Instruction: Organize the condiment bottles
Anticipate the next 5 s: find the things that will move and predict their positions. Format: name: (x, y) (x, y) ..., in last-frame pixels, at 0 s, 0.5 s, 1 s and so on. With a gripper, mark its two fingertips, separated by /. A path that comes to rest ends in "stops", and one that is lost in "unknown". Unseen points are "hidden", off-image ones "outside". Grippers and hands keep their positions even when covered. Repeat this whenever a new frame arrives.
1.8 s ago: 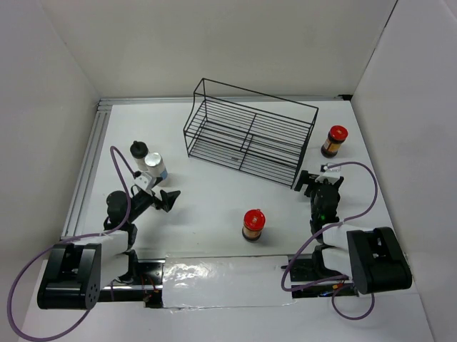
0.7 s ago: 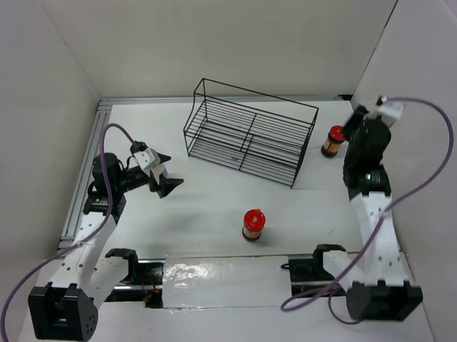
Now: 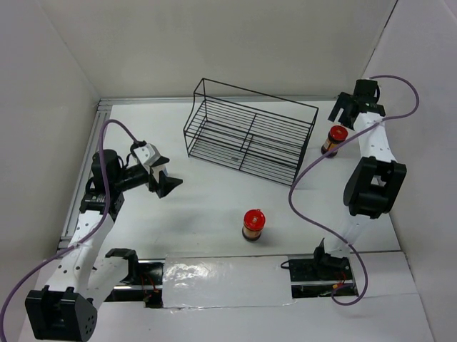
red-lidded sauce jar: (334, 141) (334, 141) (343, 133) (355, 121) (283, 118) (287, 124) (290, 132) stops
robot's left gripper: (169, 160)/(182, 180) (168, 159)/(181, 178) (167, 158)/(181, 177) (166, 157)/(180, 176) (164, 155)/(180, 172) (163, 155)/(179, 172) (162, 156)/(178, 173) (157, 154)/(175, 168) (144, 143)/(165, 156) (147, 155)/(166, 167) (150, 158)/(163, 167)
robot's right gripper: (334, 121)/(357, 131) (326, 131)/(348, 139) (327, 136)/(344, 142) (349, 106)/(370, 111) (276, 113)/(299, 105) (271, 129)/(291, 123) (282, 132)/(303, 130) (278, 132)/(302, 130) (275, 120)/(301, 117) (274, 117)/(301, 112) (276, 117)/(303, 112)

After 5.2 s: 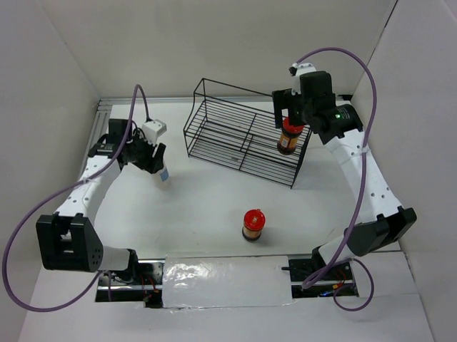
red-lidded sauce jar: (253, 225) (253, 225) (253, 225) (253, 225) (253, 225) (253, 225) (253, 225) (253, 225) (253, 225) (250, 221) (217, 154)
white shaker with blue label: (159, 170) (183, 123) (201, 114) (206, 112) stops
robot's left gripper: (149, 157)/(163, 166) (168, 108)/(180, 121) (192, 99)/(203, 110) (198, 100)/(210, 112) (197, 94)/(213, 110) (197, 82)/(214, 99) (152, 97)/(170, 108) (134, 115)/(152, 123) (133, 115)/(151, 122) stops
robot's right gripper: (277, 118)/(304, 112) (277, 121)/(304, 116) (276, 128)/(302, 123) (275, 128)/(302, 123) (273, 129)/(299, 123) (278, 116)/(305, 111) (237, 161)/(259, 149) (240, 217)/(263, 207) (242, 233)/(266, 226) (242, 230)/(262, 223) (211, 162)/(232, 154)

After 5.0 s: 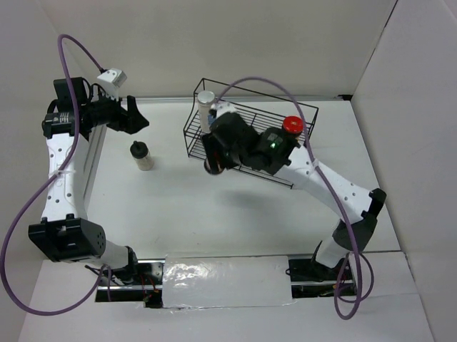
red-lidded sauce jar: (216, 155) (261, 120) (263, 124) stops
black-capped clear bottle: (141, 156) (141, 156) (141, 156) (141, 156) (141, 156) (141, 156) (141, 156) (143, 153) (162, 131) (213, 129) (229, 122)
robot's left gripper: (130, 115)/(148, 122) (130, 114)/(148, 121) (131, 122)/(150, 129) (131, 126)/(150, 132) (127, 138)/(147, 144) (127, 144)/(147, 150) (128, 150)/(147, 154) (132, 152)/(147, 155) (153, 122)/(165, 132) (214, 115)/(222, 131) (223, 110)/(232, 126)
robot's right gripper: (211, 162)/(232, 154) (252, 123)/(273, 119) (255, 127)/(275, 123) (254, 125)/(276, 121) (248, 124)/(273, 118) (250, 115)/(276, 109) (251, 112)/(278, 105) (257, 107)/(287, 101) (282, 104)/(313, 102) (283, 112)/(313, 111) (289, 117)/(319, 116)

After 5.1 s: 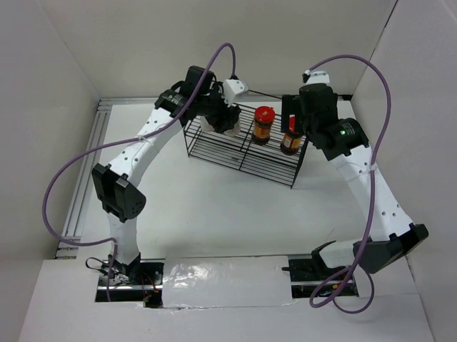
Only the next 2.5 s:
robot's left gripper: (224, 111)/(233, 126) (225, 115)/(235, 130) (226, 108)/(239, 126) (211, 80)/(227, 101) (105, 125)/(127, 126) (118, 131)/(137, 132)
robot's right gripper: (289, 120)/(319, 119) (291, 122)/(321, 122) (298, 125)/(327, 127) (347, 123)/(371, 136) (343, 139)/(364, 156) (345, 136)/(364, 153)

